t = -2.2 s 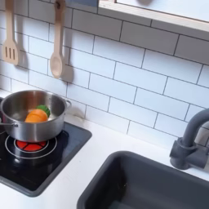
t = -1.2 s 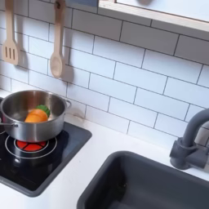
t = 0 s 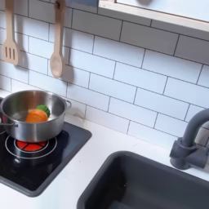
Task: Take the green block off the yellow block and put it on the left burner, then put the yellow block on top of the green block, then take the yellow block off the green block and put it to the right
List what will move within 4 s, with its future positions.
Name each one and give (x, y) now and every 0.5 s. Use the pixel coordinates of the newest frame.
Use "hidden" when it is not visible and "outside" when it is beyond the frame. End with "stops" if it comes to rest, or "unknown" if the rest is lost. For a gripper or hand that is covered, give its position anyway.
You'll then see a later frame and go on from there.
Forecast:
gripper: outside outside outside outside outside outside outside (3, 154) (3, 154)

